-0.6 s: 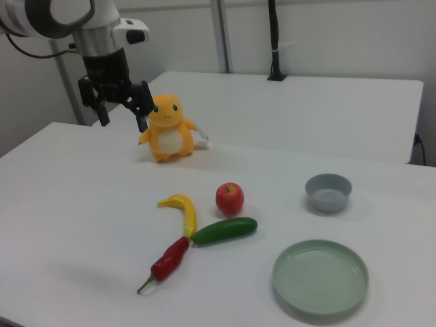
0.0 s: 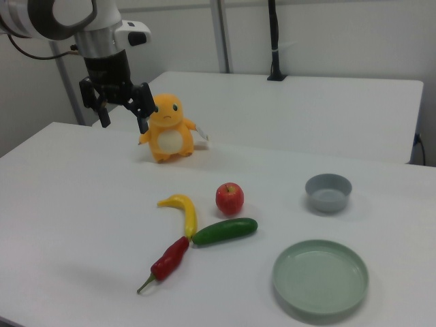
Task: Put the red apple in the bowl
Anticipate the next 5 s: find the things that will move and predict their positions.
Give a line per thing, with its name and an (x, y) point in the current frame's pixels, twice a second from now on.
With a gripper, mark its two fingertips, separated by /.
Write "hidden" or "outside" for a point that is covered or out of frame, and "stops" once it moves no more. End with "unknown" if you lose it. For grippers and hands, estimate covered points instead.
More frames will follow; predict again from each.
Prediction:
red apple: (230, 199) (230, 199) (230, 199) (230, 199) (230, 199) (230, 199) (230, 199) (230, 199) (230, 199) (237, 185) (245, 168)
gripper: (142, 131)/(108, 126) (144, 132)/(110, 127) (167, 125)/(133, 121) (214, 132)/(183, 128) (238, 158)/(209, 154) (242, 174)/(214, 170) (241, 188)/(213, 183) (243, 199)/(215, 196) (242, 201)/(218, 198) (241, 200)/(219, 198) (251, 184)/(228, 182)

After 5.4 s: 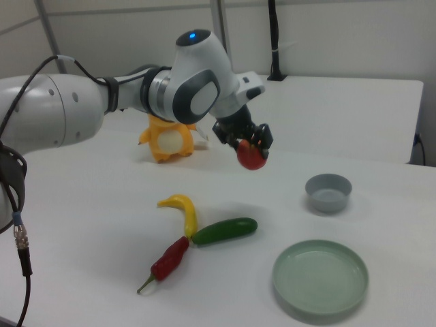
red apple: (252, 153) (281, 152) (303, 156) (311, 167) (319, 179) (325, 187) (329, 187) stops
gripper: (264, 155)/(241, 153) (287, 148)/(263, 145) (325, 161)/(301, 157) (336, 177)/(313, 174) (335, 186)/(312, 182) (337, 187)/(308, 182) (341, 172)/(311, 168) (326, 129)/(293, 125) (241, 105)/(206, 98) (137, 111)/(107, 100) (108, 133)/(77, 124)

